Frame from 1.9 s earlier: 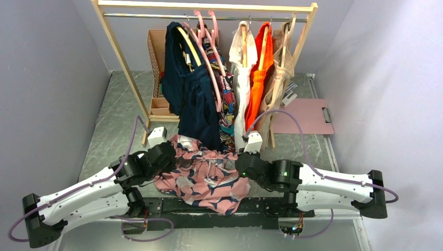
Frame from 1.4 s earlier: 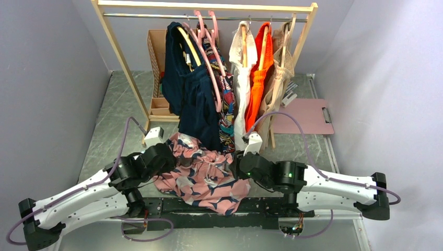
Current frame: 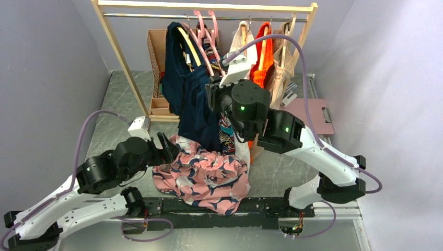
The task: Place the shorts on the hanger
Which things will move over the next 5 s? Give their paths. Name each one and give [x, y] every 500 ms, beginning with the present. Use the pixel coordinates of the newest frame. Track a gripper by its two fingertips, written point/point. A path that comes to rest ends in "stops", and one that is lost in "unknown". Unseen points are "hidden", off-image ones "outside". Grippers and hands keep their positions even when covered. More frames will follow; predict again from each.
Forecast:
pink plastic hanger: [206, 58] [206, 58] [206, 58] [205, 57] [204, 56] [204, 55] [203, 54] [203, 52] [198, 53] [197, 56] [199, 59]
robot's left gripper: [162, 149]/[181, 147] [167, 151]/[185, 149] [168, 152]/[187, 150] [168, 153]/[187, 151] [170, 152]/[188, 151] [171, 151]/[189, 150] [173, 151]/[192, 149] [173, 151]/[192, 149] [174, 147]/[193, 145] [177, 94]/[199, 95] [181, 81]/[205, 80]
robot's right gripper: [207, 84]/[214, 82] [214, 80]/[221, 78] [212, 80]/[216, 79] [209, 81]/[210, 80] [211, 82]/[212, 82] [211, 83]/[212, 83] [210, 83]/[211, 83] [211, 80]/[212, 80] [208, 81]/[209, 81] [205, 83]/[206, 83] [199, 86]/[208, 80]

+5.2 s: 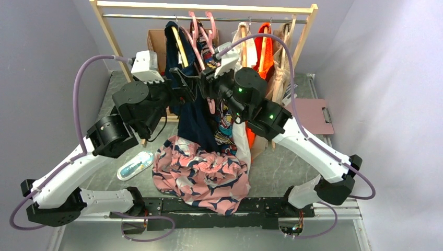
pink plastic hanger: [200, 60] [199, 59] [198, 54] [199, 50] [200, 46] [204, 47] [212, 55] [227, 75] [239, 113] [233, 150] [246, 152]
robot's left gripper: [174, 79]/[198, 77] [168, 88]/[191, 85] [166, 95]/[188, 92] [167, 96]/[190, 93] [169, 98]/[191, 95] [167, 101]/[189, 98] [160, 106]/[182, 102] [154, 116]/[174, 111] [141, 141]/[160, 135] [153, 160]/[173, 158] [162, 169]/[182, 169]
robot's right gripper: [196, 76]/[206, 71] [192, 73]/[201, 69] [200, 65]/[200, 65] [204, 67]/[204, 66] [206, 61]/[206, 61] [206, 61]/[206, 61] [221, 71]/[222, 71] [242, 87]/[242, 87] [265, 125]/[266, 124] [252, 153]/[252, 153] [262, 154]/[262, 154]

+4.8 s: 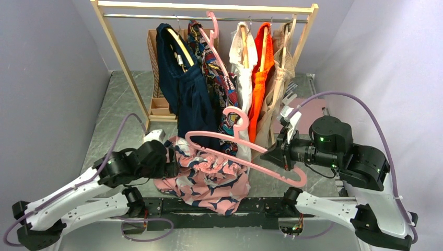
pink plastic hanger: [245, 152] [248, 153] [248, 153] [243, 159] [246, 152] [247, 147] [246, 145] [245, 145] [244, 147] [241, 149] [231, 152]
robot's left gripper: [160, 169]/[180, 169] [164, 169]/[184, 169] [172, 161]/[181, 160] [182, 151]/[184, 151] [184, 148]/[184, 148] [178, 153]/[189, 153] [180, 150]/[197, 151] [180, 140]/[196, 140] [188, 139]/[189, 139] [190, 135]/[190, 135] [192, 136]/[192, 136]
robot's right gripper: [261, 154]/[261, 153] [266, 156]/[266, 155] [266, 156]/[266, 156] [261, 162]/[261, 161] [258, 157]/[258, 157] [259, 147]/[259, 147] [257, 146]/[257, 145] [257, 146]/[257, 146] [256, 147]/[257, 147] [255, 151]/[255, 151] [242, 153]/[242, 153]

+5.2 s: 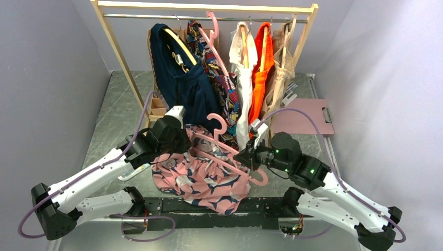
pink plastic hanger: [223, 153] [211, 162] [206, 165] [209, 163] [209, 165] [209, 166] [206, 171] [202, 172] [201, 173] [198, 176] [197, 175]
robot's left gripper: [191, 143]/[192, 143] [191, 154]/[191, 154] [190, 156]/[190, 156] [188, 158]/[189, 158] stops
robot's right gripper: [234, 155]/[235, 155] [218, 168]/[219, 168] [208, 173]/[213, 166] [204, 173]/[211, 163] [209, 162]/[217, 155] [208, 160]/[216, 154] [207, 164]/[208, 162] [199, 168]/[202, 164] [198, 167]/[202, 161] [197, 178]/[202, 171] [194, 167]/[199, 163]

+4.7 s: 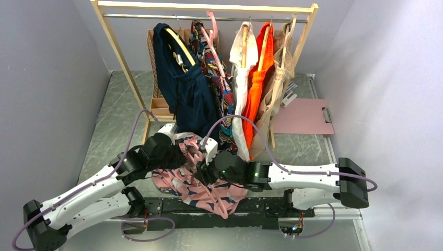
pink shark-print shorts: [200, 175] [199, 175] [197, 175] [193, 173] [186, 171] [187, 170] [189, 164] [181, 156] [172, 139] [173, 136] [178, 141]
pink plastic hanger: [197, 175] [196, 175] [195, 168] [199, 159] [210, 155] [215, 156] [196, 153] [188, 143] [186, 131] [191, 130] [196, 134]
robot's left gripper: [187, 158]/[187, 158] [186, 159]/[186, 159] [182, 161]/[182, 161] [167, 134]/[167, 134] [174, 121]/[174, 121] [172, 123]/[172, 124] [192, 126]/[193, 126] [176, 113]/[189, 127] [124, 117]/[133, 133] [132, 114]/[150, 122] [150, 113]/[151, 114]
robot's right gripper: [193, 173]/[199, 166] [192, 166]/[195, 163] [191, 162]/[191, 162] [193, 150]/[193, 150] [200, 152]/[200, 152] [219, 152]/[219, 152] [195, 151]/[195, 151] [196, 142]/[196, 142] [206, 132]/[206, 132] [216, 134]/[216, 134] [215, 136]/[216, 136]

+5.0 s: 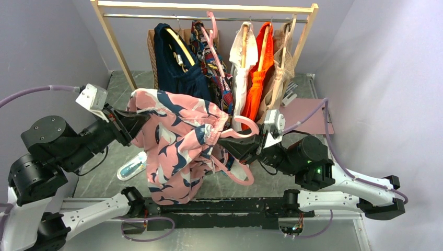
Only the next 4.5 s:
pink shark-print shorts: [179, 141] [162, 135] [173, 142] [181, 155] [187, 173] [187, 177] [184, 179] [183, 182] stops
pink plastic hanger: [196, 135] [195, 137] [198, 137] [205, 145] [212, 159] [210, 164] [206, 167] [204, 169] stops
robot's left gripper: [150, 113]/[151, 113] [125, 98]/[125, 99] [138, 91]/[157, 104] [114, 91]/[130, 117] [198, 114]/[202, 141] [197, 142]/[200, 166] [201, 150]/[201, 163] [200, 154]/[199, 171] [199, 167]/[199, 169] [200, 164]/[199, 173]
robot's right gripper: [216, 136]/[216, 136] [218, 138]/[218, 138] [220, 139]/[220, 139] [226, 138]/[226, 138] [223, 155]/[223, 155] [218, 158]/[218, 158] [209, 161]/[209, 160] [203, 164]/[203, 164] stops

